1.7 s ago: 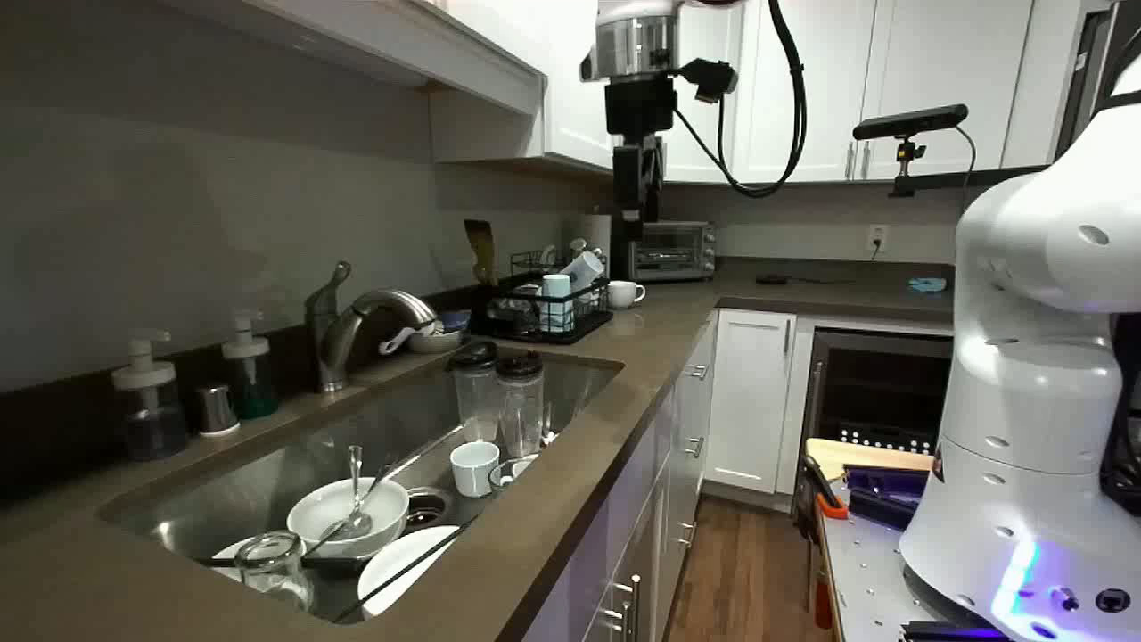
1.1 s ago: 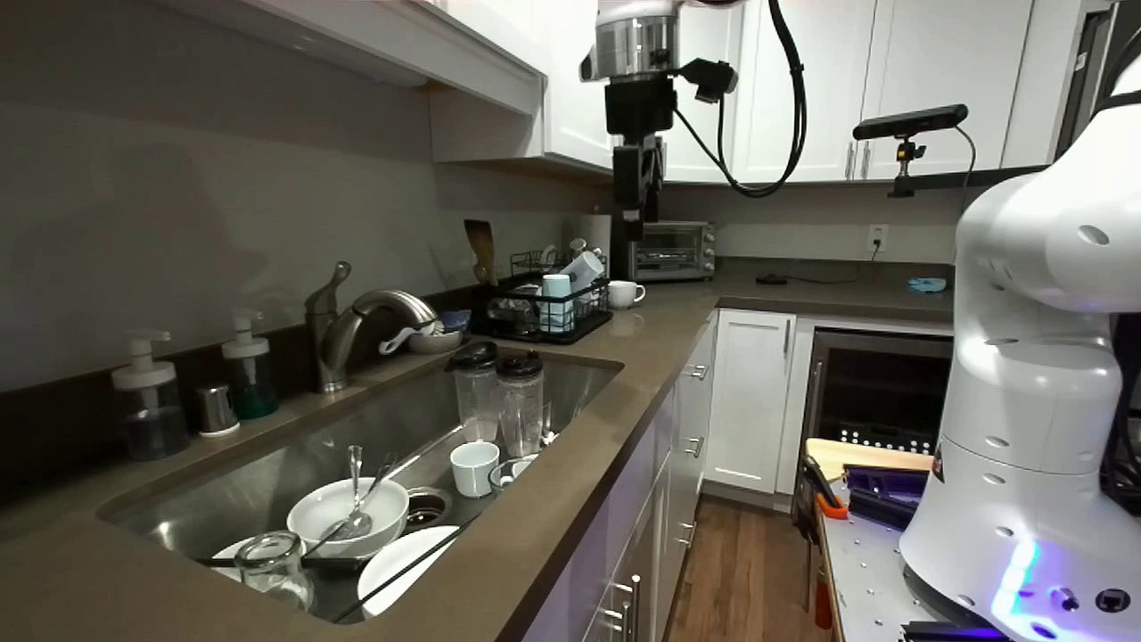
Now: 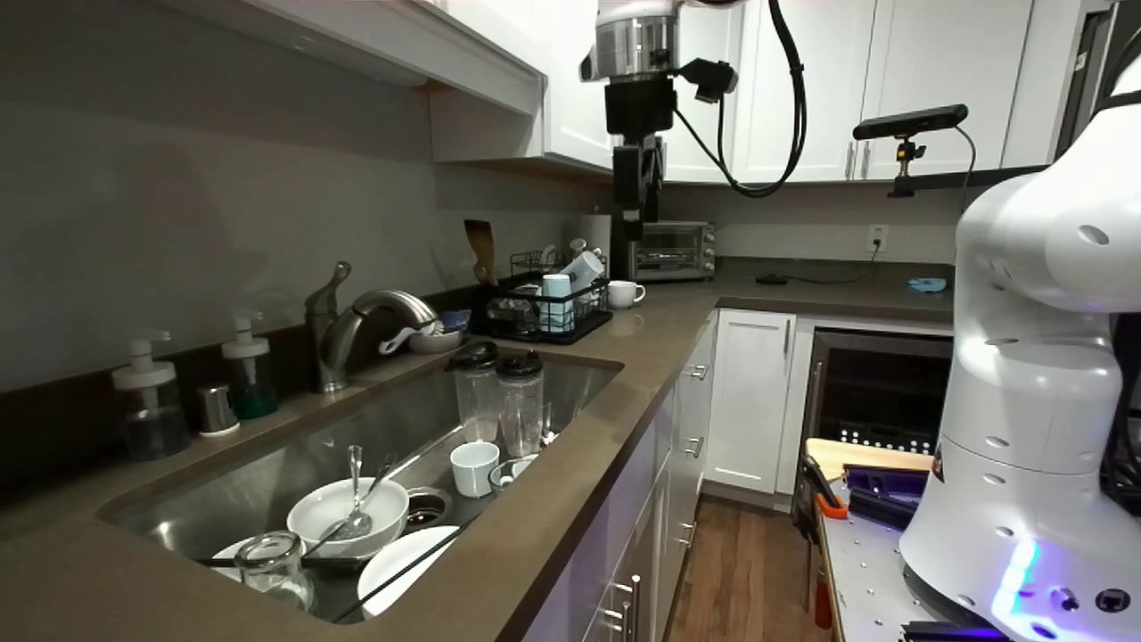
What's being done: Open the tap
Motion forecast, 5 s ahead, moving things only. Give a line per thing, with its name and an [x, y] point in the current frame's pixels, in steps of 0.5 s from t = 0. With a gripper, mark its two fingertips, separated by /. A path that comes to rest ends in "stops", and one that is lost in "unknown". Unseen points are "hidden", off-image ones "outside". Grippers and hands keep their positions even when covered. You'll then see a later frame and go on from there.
gripper: [650, 223]/[635, 240] [648, 227]/[634, 242] [646, 232]/[636, 243] [646, 232]/[635, 243] [649, 223]/[631, 239] [660, 222]/[642, 239] [657, 221]/[639, 238] [615, 221]/[593, 237] [557, 212]/[529, 222] [489, 217]/[452, 220] [448, 219]/[407, 222]

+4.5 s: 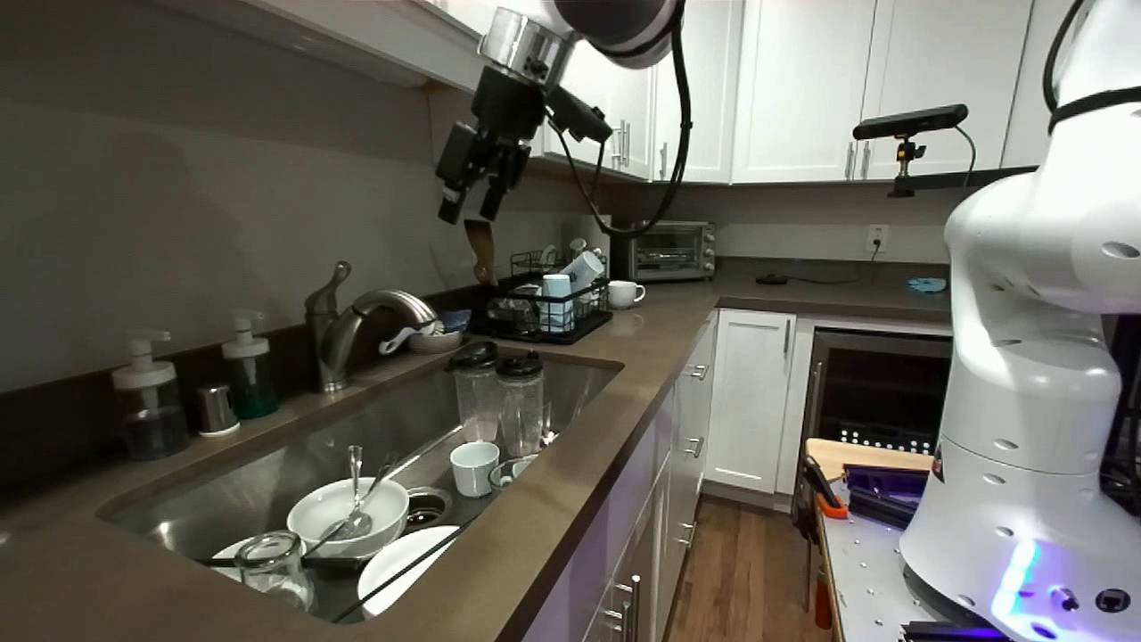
gripper: [486, 218]/[448, 221] [446, 219]/[405, 221] [427, 218]/[384, 221] [409, 218]/[365, 222] [407, 236]/[365, 242] [404, 230]/[361, 236] [394, 229]/[350, 233] [369, 254]/[334, 260] [355, 258]/[342, 260] [365, 269]/[364, 270] [360, 277]/[358, 277]

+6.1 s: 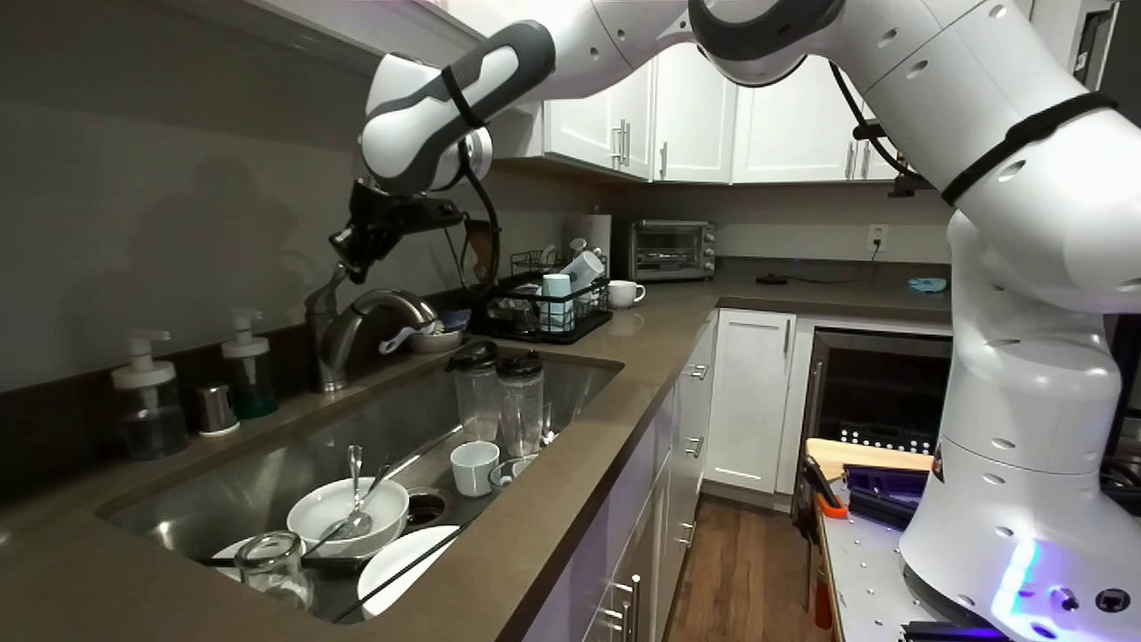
gripper: [357, 281]/[356, 281] [357, 281]/[355, 281] [356, 280]/[355, 280] [357, 279]/[355, 279] [357, 280]/[356, 280] [353, 279]/[351, 279] [346, 273]/[345, 273] [326, 256]/[324, 257] [311, 255]/[309, 255] [319, 255]/[318, 256] [343, 245]/[342, 245]

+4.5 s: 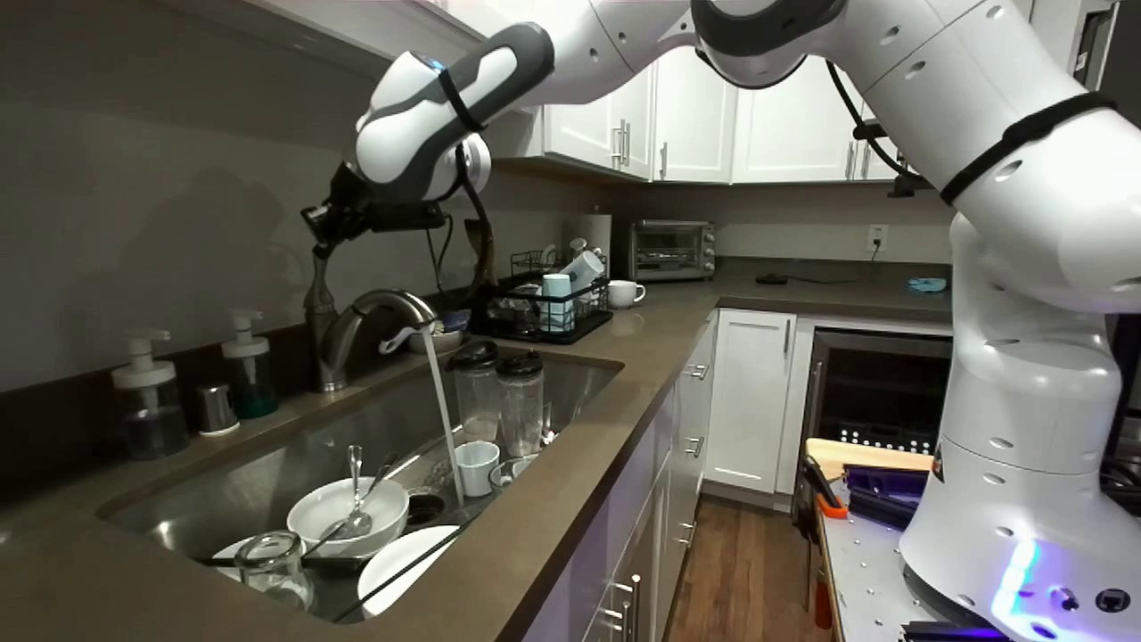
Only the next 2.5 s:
gripper: [321, 255]/[319, 255] [344, 245]/[343, 245] [382, 252]/[381, 252] [428, 239]/[415, 242] [465, 217]/[438, 224] [490, 214]/[462, 220]

